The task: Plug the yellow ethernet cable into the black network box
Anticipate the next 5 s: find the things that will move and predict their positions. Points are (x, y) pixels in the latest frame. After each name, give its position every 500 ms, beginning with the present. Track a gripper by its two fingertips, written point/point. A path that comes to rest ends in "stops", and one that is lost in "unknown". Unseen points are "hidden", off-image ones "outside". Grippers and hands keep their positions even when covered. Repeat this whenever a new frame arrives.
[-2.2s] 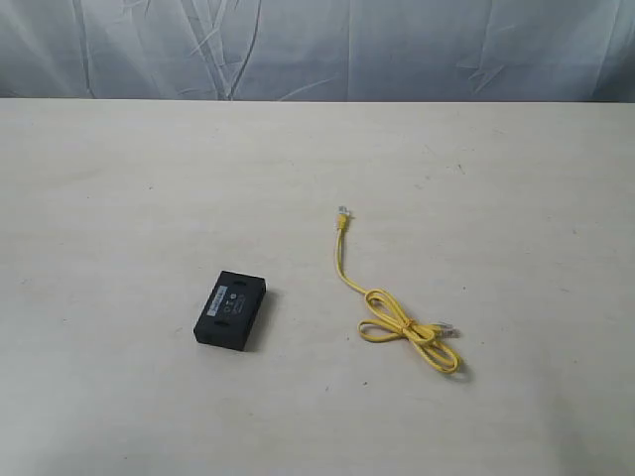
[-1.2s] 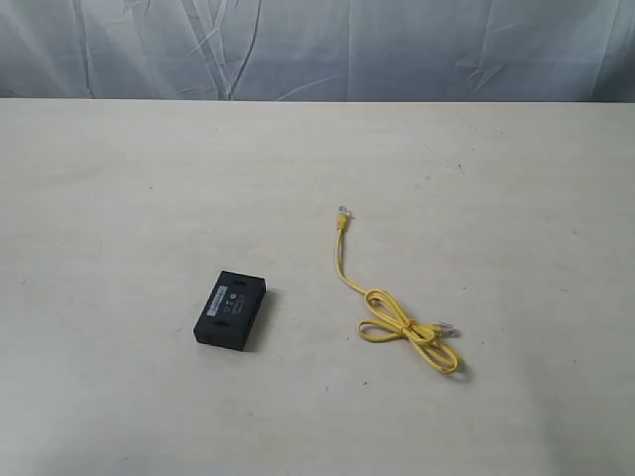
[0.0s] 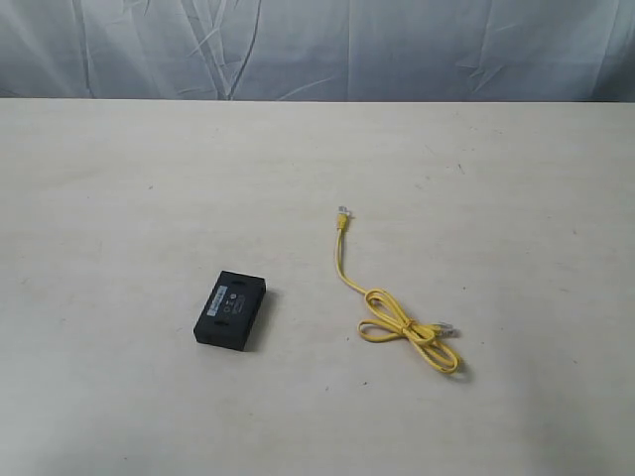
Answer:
yellow ethernet cable: (398, 315) (398, 315) (398, 315) (398, 315) (398, 315) (424, 311) (458, 305) (475, 317) stops
robot's right gripper: outside (565, 213)/(565, 214) (358, 212)/(358, 212) (337, 231)/(337, 231) (326, 227)/(353, 228) (339, 246)/(342, 246) (358, 231)/(360, 231) (372, 282)/(374, 281) (374, 296)/(376, 295) (375, 295)/(376, 294) (370, 299)/(372, 297)

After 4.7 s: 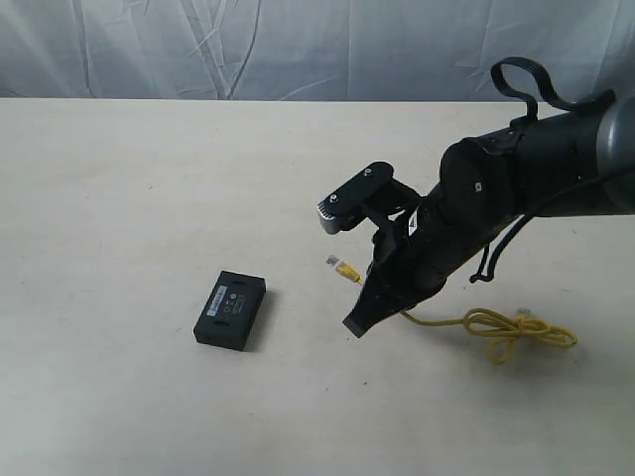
yellow ethernet cable: (482, 321) (476, 320) (440, 336) (420, 323) (416, 320) (414, 319) (414, 318) (415, 317) (416, 316) (414, 316) (410, 316)
robot's left gripper: outside (72, 232)/(72, 232) (208, 285)/(208, 285) (240, 294)/(240, 294) stops
robot's right gripper: (375, 297)/(377, 295) (368, 301)/(369, 299) (337, 348)/(338, 345) (320, 340)/(320, 338) (323, 343)/(323, 340) (320, 341)/(320, 339) (323, 344)/(324, 341) (326, 345)/(327, 342) (323, 344)/(324, 341) (321, 341)/(322, 338) (317, 339)/(318, 337)

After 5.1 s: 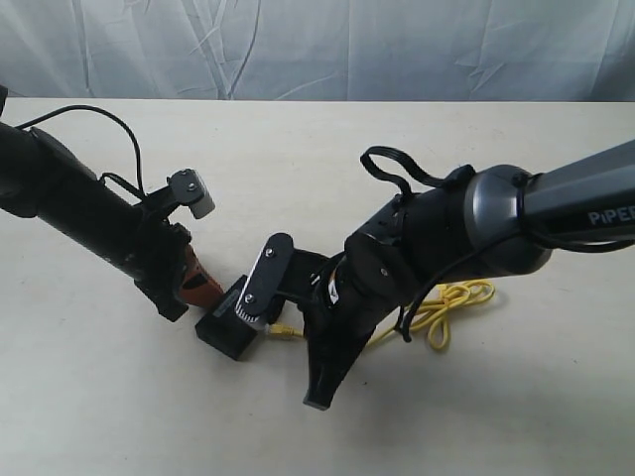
robot's left gripper: (240, 293)/(240, 294) (240, 293)/(240, 294) (240, 295)/(240, 295) (236, 296)/(236, 296) (59, 156)/(59, 156) outside stops
robot's right gripper: (316, 340)/(317, 337) (317, 344)/(318, 342) (310, 338)/(312, 335) (291, 341)/(312, 306) (473, 174)/(473, 174) outside outside outside outside outside outside

